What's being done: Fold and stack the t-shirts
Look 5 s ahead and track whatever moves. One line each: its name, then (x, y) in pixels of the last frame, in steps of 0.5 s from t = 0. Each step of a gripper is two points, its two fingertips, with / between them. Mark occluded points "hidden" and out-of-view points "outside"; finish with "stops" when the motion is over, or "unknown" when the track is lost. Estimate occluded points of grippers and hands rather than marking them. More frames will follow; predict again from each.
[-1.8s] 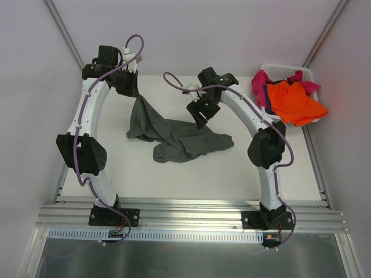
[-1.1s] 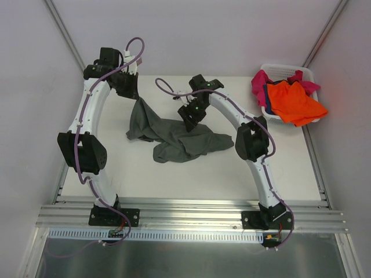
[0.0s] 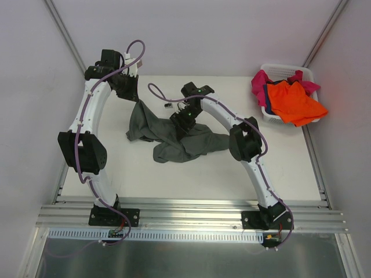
dark grey t-shirt: (174, 136) (174, 136) (174, 136) (178, 127) (187, 115) (187, 115) (198, 132) (193, 132) (199, 100) (208, 108) (201, 128)
robot's left gripper: (138, 100)/(139, 100) (138, 100)/(139, 100) (138, 100)/(139, 100) (140, 91)/(140, 91) (151, 73)/(152, 73) (103, 71)/(104, 72) (127, 67)/(128, 68) (144, 79)/(144, 79) (136, 63)/(137, 63) (102, 68)/(103, 68) (121, 74)/(122, 75)
robot's right gripper: (178, 140)/(182, 136) (178, 141)/(182, 136) (183, 138)/(183, 138) (208, 99)/(208, 99) (226, 68)/(226, 68) (296, 81)/(296, 81) (286, 70)/(286, 70) (240, 73)/(240, 73) (260, 58)/(260, 58) (324, 73)/(324, 73) (285, 54)/(285, 54)

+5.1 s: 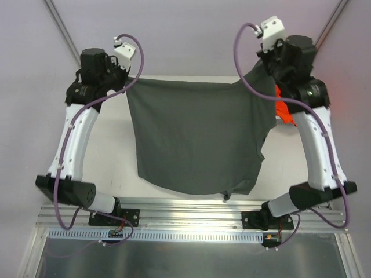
dark grey t-shirt: (199, 133) (189, 111) (197, 116) (205, 122) (203, 133) (192, 132) (191, 121) stops
robot's left gripper: (125, 77)/(126, 78) (130, 70)/(131, 71) (128, 58)/(129, 58) (100, 61)/(101, 62) (120, 69)/(121, 69) (128, 89)/(128, 89) (133, 92)/(133, 92) (133, 101)/(134, 101) (133, 103)/(134, 104) (125, 100)/(136, 104) (127, 86)/(144, 88)
robot's right gripper: (272, 53)/(272, 53) (241, 63)/(241, 63) (274, 40)/(274, 40) (350, 60)/(350, 60) (284, 54)/(284, 54) (239, 70)/(239, 70) (230, 80)/(230, 80) (231, 92)/(231, 92) (227, 99)/(227, 99) (226, 106)/(227, 105) (224, 92)/(235, 83)

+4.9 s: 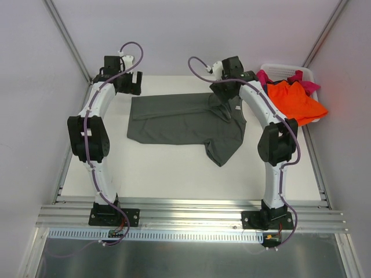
robot's left gripper: (124, 89)/(141, 92) (144, 92)/(154, 91) (153, 103)/(158, 102) (153, 108)/(158, 107) (152, 115)/(157, 114) (152, 115)/(156, 113) (149, 120)/(154, 118) (149, 120)/(153, 119) (148, 118)/(153, 117) (148, 115)/(153, 114) (143, 114)/(156, 111)
robot's right gripper: (224, 100)/(234, 91) (216, 103)/(226, 97) (210, 108)/(218, 107) (212, 105)/(220, 105) (208, 107)/(216, 107) (206, 110)/(214, 110) (213, 110)/(221, 109) (207, 111)/(215, 110) (205, 114)/(212, 114) (207, 115)/(215, 114) (208, 108)/(216, 107)

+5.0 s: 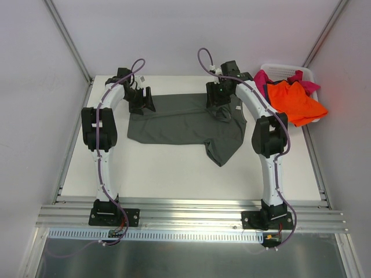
robot's right gripper: (208, 107)/(216, 106) (211, 114)/(219, 113) (208, 113)/(216, 112) (199, 115)/(207, 114) (198, 116)/(206, 114) (212, 99)/(220, 98) (208, 115)/(217, 114) (204, 117)/(212, 115) (224, 109)/(233, 108) (228, 101)/(237, 102) (222, 108)/(231, 110)

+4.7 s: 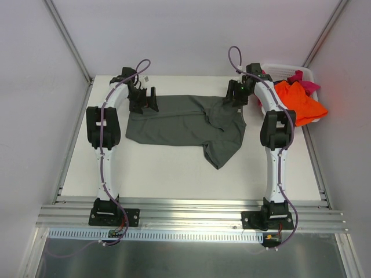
robot's left gripper: (143, 113)/(158, 111) (139, 115)/(154, 112) (132, 109)/(148, 106) (130, 104)/(146, 102) (131, 121)/(147, 128) (120, 127)/(138, 134) (121, 127)/(139, 134) (120, 130)/(138, 137) (112, 138)/(129, 145) (122, 136)/(136, 137) (128, 135)/(141, 134)
robot's right gripper: (224, 104)/(232, 106) (223, 108)/(232, 111) (230, 107)/(240, 109) (235, 105)/(246, 107) (219, 146)/(227, 138) (221, 175)/(225, 166) (213, 169)/(215, 163) (218, 158)/(218, 158) (217, 144)/(217, 144) stops

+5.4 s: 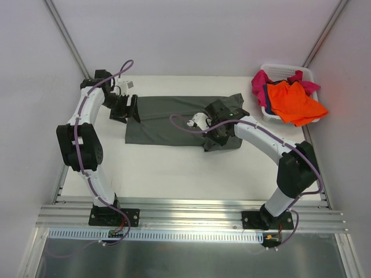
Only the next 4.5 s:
dark grey t-shirt: (186, 121) (186, 121) (186, 121) (186, 121) (186, 121) (186, 121) (187, 120) (186, 116) stops
robot's left gripper: (127, 122)/(140, 122) (128, 138)/(139, 137) (126, 139)/(135, 138) (120, 142)/(130, 142) (124, 141)/(131, 141) (129, 142)/(130, 142) (127, 137)/(128, 137) (125, 120)/(126, 120) (128, 111)/(129, 111) (131, 112)/(131, 112)
robot's right gripper: (217, 144)/(217, 144) (217, 143)/(217, 143) (217, 143)/(217, 143) (217, 143)/(217, 143) (217, 143)/(217, 143) (217, 143)/(217, 143) (221, 139)/(221, 139) (227, 119)/(227, 119) (228, 105)/(228, 105) (230, 95)/(230, 95)

